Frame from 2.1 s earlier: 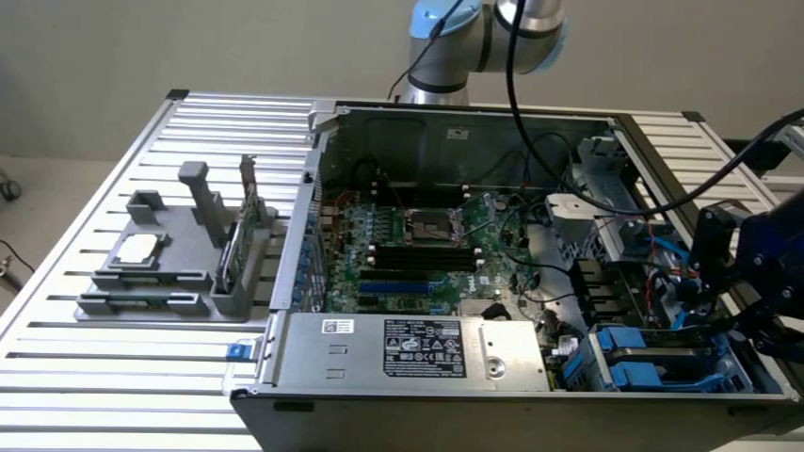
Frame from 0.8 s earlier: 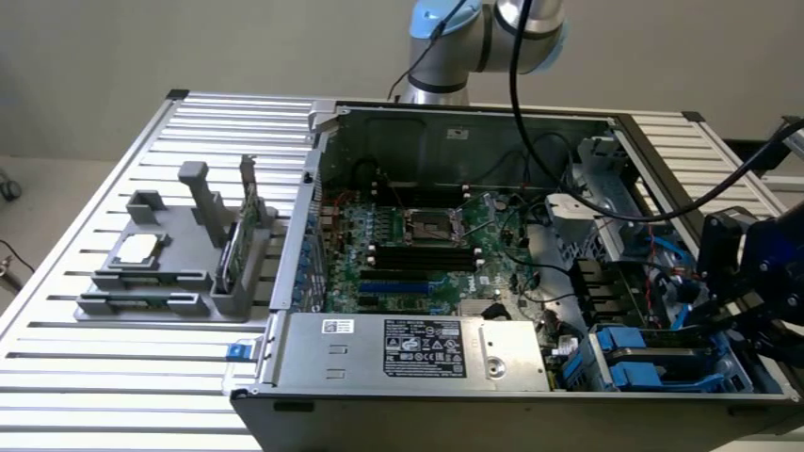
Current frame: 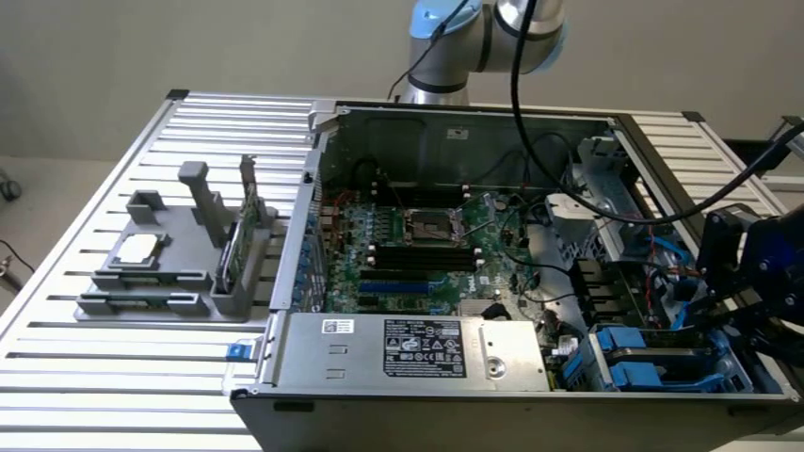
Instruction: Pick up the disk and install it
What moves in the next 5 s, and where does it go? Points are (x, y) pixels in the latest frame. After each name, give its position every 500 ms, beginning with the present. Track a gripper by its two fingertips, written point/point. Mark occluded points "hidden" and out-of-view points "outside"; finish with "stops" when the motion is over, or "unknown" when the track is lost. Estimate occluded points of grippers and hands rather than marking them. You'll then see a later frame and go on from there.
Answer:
black robot gripper: (688, 311)/(695, 323) (688, 312)/(694, 323) (688, 312)/(694, 324) (687, 313)/(693, 324) (690, 310)/(696, 321) (693, 307)/(699, 319) (694, 304)/(700, 315) (686, 303)/(692, 314) (677, 304)/(683, 315) (671, 306)/(677, 317) (667, 308)/(673, 320)

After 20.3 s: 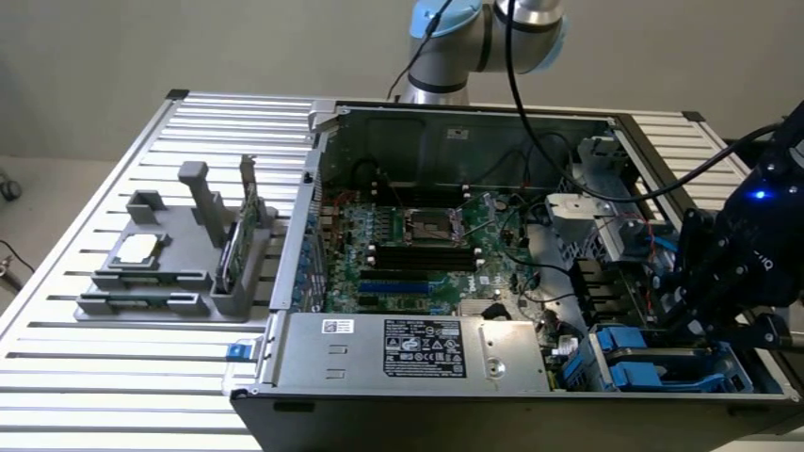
black robot gripper: (658, 320)/(665, 331) (661, 317)/(667, 328) (665, 312)/(671, 323) (672, 303)/(679, 315) (680, 295)/(686, 306) (663, 296)/(669, 307) (654, 297)/(660, 309) (651, 299)/(657, 310) (651, 299)/(657, 310) (649, 295)/(655, 306) (647, 289)/(653, 300)

